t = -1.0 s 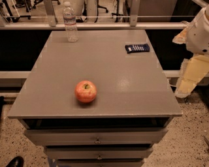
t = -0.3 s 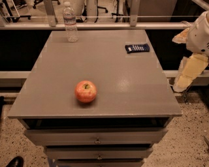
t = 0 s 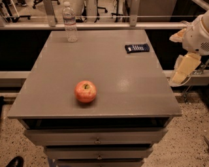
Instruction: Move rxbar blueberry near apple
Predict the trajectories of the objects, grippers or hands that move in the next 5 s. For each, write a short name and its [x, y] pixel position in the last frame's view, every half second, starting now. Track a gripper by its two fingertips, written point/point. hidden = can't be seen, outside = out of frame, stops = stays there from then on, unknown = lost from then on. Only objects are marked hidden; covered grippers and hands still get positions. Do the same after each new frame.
dark blue rxbar blueberry bar: [137, 48] [137, 48] [137, 48] [137, 48] [137, 48] [137, 48] [137, 48] [137, 48] [137, 49] [134, 49] [124, 51]
robot gripper with yellow fingers: [172, 84]/[170, 39] [159, 74]/[162, 34] [146, 65]/[153, 31] [137, 57]/[147, 31] [130, 54]/[142, 33] [127, 54]/[139, 34] [126, 55]/[136, 36] [127, 53]/[131, 43] [127, 51]/[129, 46] [124, 47]/[124, 44] [116, 44]/[114, 41]

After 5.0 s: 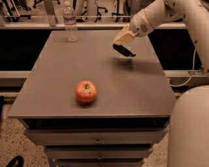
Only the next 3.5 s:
dark blue rxbar blueberry bar: [124, 51] [124, 58] [120, 70] [114, 81] [110, 83] [113, 86] [115, 89] [115, 90]
robot gripper with yellow fingers: [116, 44]/[114, 41] [115, 50]/[114, 47] [110, 62]/[108, 59] [103, 73]/[102, 70] [99, 78]/[98, 74] [102, 80]/[100, 75] [108, 88]/[106, 66] [112, 94]/[109, 58]

